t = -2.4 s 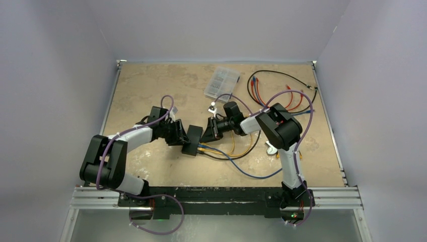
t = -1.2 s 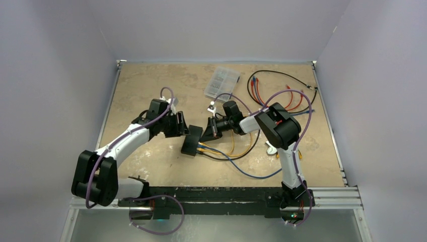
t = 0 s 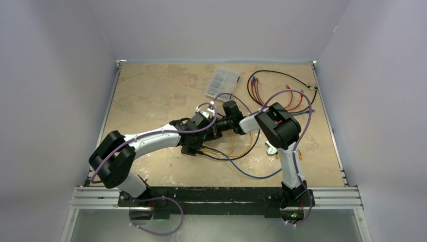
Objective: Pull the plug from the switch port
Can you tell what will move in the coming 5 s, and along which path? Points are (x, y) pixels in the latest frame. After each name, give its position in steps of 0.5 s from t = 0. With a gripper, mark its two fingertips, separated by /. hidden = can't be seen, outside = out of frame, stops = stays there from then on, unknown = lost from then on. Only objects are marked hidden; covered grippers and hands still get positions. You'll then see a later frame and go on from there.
yellow ethernet cable: (239, 144) (239, 144) (239, 143) (239, 142) (239, 142) (239, 142) (239, 142) (239, 142) (238, 140) (237, 135) (244, 119)
blue ethernet cable: (241, 168) (241, 168) (240, 166) (240, 166) (240, 166) (240, 166) (240, 166) (240, 166) (240, 166) (240, 166) (246, 157)
yellow ethernet cable: (231, 144) (230, 144) (230, 142) (230, 142) (230, 142) (230, 142) (230, 142) (230, 142) (230, 142) (229, 140) (233, 129)
black ethernet cable: (243, 149) (243, 149) (243, 148) (243, 148) (243, 148) (243, 148) (243, 148) (243, 148) (243, 148) (243, 148) (245, 138)
robot's left gripper: (191, 143)/(199, 145) (192, 142)/(197, 144) (191, 141)/(195, 142) (189, 141)/(196, 142) (196, 138)/(206, 140) (189, 130)/(199, 130) (182, 124)/(193, 125) (177, 124)/(188, 126) stops
robot's right gripper: (200, 141)/(200, 141) (200, 141)/(200, 141) (205, 142)/(205, 142) (211, 136)/(211, 136) (218, 123)/(219, 123) (232, 130)/(237, 130) (246, 139)/(252, 139) (250, 139)/(255, 140) (250, 136)/(250, 136) (250, 128)/(250, 128) (260, 111)/(260, 111)

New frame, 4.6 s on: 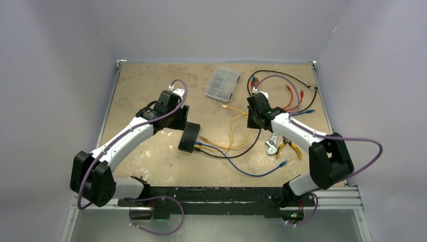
black network switch: (189, 137) (194, 134) (198, 131) stops
yellow ethernet cable: (237, 132) (246, 117) (252, 108) (254, 101) (255, 92) (261, 85) (274, 83) (284, 78) (285, 75) (287, 71) (284, 78)
blue ethernet cable: (240, 166) (247, 156) (250, 151) stops
yellow ethernet cable: (229, 139) (234, 128) (236, 120) (228, 116) stops
black ethernet cable: (243, 148) (246, 136) (248, 127) (243, 124) stops
robot's right gripper: (251, 124)/(251, 124) (261, 109)/(261, 109) (266, 98)/(266, 98) (264, 92)/(264, 92) (264, 85)/(264, 85) (270, 79)/(270, 79) (288, 85)/(288, 85) (293, 80)/(293, 80) (294, 75)/(294, 75) (297, 73)/(297, 73) (293, 83)/(293, 83)

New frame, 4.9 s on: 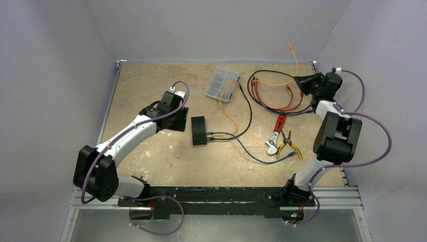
yellow ethernet cable: (287, 74) (276, 90) (272, 102) stops
robot's left gripper: (173, 125)/(184, 127) (173, 125)/(184, 127) (173, 125)/(184, 127) (176, 126)/(186, 128) (182, 136)/(192, 134) (184, 138)/(192, 134) (184, 138)/(191, 135) (184, 141)/(191, 138) (187, 142)/(191, 140) stops
robot's right gripper: (295, 78)/(295, 78) (291, 90)/(292, 91) (293, 86)/(297, 93) (280, 88)/(288, 95) (239, 104)/(246, 105) (213, 124)/(219, 124) (208, 135)/(210, 134) (205, 137)/(209, 136) (203, 136)/(206, 136) (204, 139)/(205, 139) (204, 140)/(205, 140)

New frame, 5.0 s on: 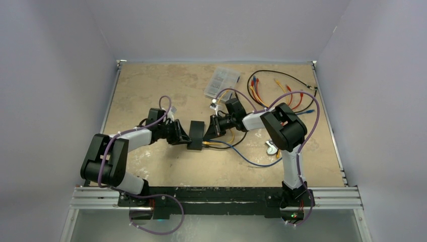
blue ethernet cable: (246, 156) (246, 156) (246, 158) (251, 161) (254, 162) (252, 160) (251, 160) (251, 160) (251, 160) (251, 158) (247, 150)
robot's right gripper: (204, 140)/(205, 140) (204, 140)/(205, 140) (206, 139)/(207, 139) (213, 140)/(213, 140) (221, 131)/(222, 130) (225, 133)/(230, 132) (229, 136)/(233, 134) (230, 140)/(234, 138) (231, 142)/(234, 141) (233, 142)/(233, 142) (232, 131)/(232, 131)

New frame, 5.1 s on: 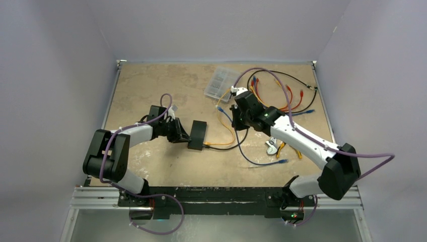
blue ethernet cable: (246, 148) (242, 126) (238, 97) (247, 92) (265, 83) (276, 82) (281, 91) (274, 97) (270, 100) stops
robot's right gripper: (233, 125)/(233, 125) (235, 106)/(235, 106) (239, 82)/(239, 82) (255, 69)/(255, 69) (273, 62)/(273, 62) (291, 52)/(291, 52) (286, 64)/(286, 64) (270, 72)/(270, 72) (263, 73)/(264, 73) (259, 76)/(266, 78) (242, 92)/(252, 93)

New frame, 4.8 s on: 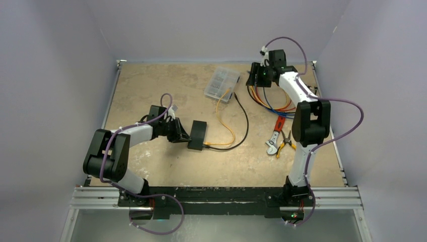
robot's right gripper: (247, 84)/(257, 85) (238, 106)/(247, 106) (221, 124)/(228, 124) (210, 137)/(216, 136) (211, 143)/(216, 143) (208, 143)/(212, 144) (205, 144)/(209, 144) stops

